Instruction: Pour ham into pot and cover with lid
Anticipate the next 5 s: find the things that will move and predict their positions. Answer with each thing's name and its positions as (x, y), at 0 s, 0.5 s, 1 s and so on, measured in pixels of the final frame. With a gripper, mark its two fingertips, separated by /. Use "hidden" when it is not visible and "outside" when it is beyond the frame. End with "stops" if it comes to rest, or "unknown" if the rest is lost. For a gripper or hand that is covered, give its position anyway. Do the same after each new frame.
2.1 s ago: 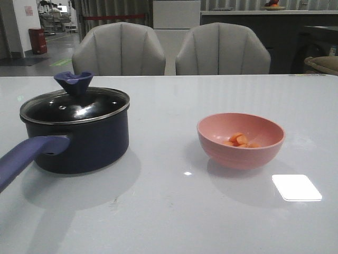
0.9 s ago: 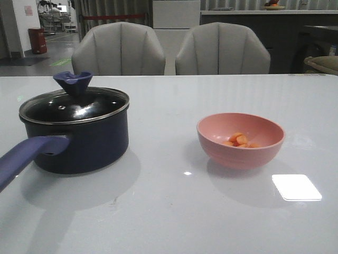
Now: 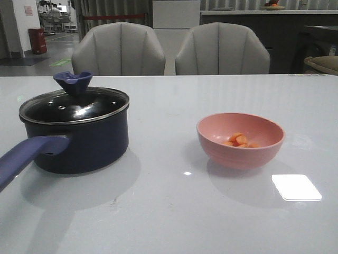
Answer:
glass lid with blue knob: (74, 102) (74, 102) (74, 102) (74, 102) (74, 95) (74, 80) (8, 62) hidden (1, 150) stops
robot's left gripper: outside outside (54, 34)/(94, 34) (88, 67)/(124, 67) (98, 85)/(122, 85) (93, 62)/(117, 62) outside/(3, 47) outside outside outside outside

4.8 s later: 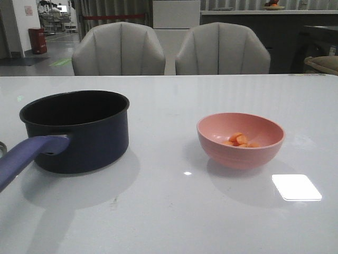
pink bowl: (241, 140) (241, 140) (241, 140) (241, 140) (241, 140) (239, 137) (227, 120) (216, 103) (186, 76) (94, 20) (66, 24)
orange ham slices: (241, 142) (241, 142) (241, 142) (241, 142) (241, 142) (239, 138) (228, 122) (217, 106) (186, 81) (93, 33) (75, 50)
robot's left gripper: outside/(5, 39) outside outside outside stops
robot's right gripper: outside outside outside outside outside outside (266, 120)/(295, 123) (262, 132)/(273, 133) (204, 77)/(213, 78) (125, 2)/(135, 4) outside

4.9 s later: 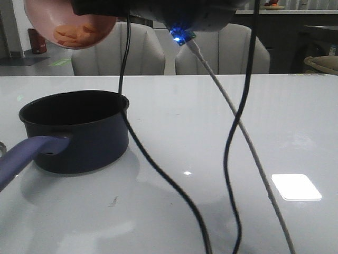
pink bowl: (71, 17) (46, 54) (49, 44) (71, 35) (181, 63) (237, 116) (244, 141) stops
orange ham slices: (77, 35) (66, 113) hidden hidden hidden hidden hidden hidden hidden hidden hidden
robot's right gripper: outside (56, 20)/(61, 8) (95, 18)/(106, 15) (101, 25)/(111, 23) (215, 55)/(224, 55) (265, 116)/(275, 117) (257, 117)/(283, 118) (308, 36)/outside outside outside outside

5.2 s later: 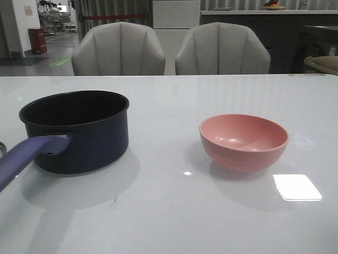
glass lid with blue knob: (2, 149) (2, 149) (2, 149) (2, 149) (3, 141) (7, 106) (12, 70) (48, 73) (71, 95) (75, 99) (76, 99)
robot's left gripper: outside outside outside outside outside outside outside (74, 63)/(97, 63) (92, 81)/(114, 82) (93, 88)/(116, 88) (90, 78)/(117, 79)

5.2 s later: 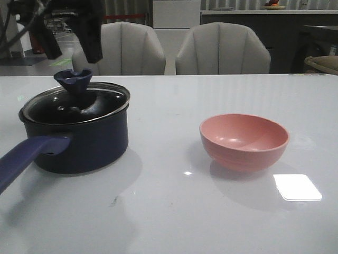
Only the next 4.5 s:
robot's left gripper: (89, 57)/(118, 57) outside outside outside outside outside outside outside stops

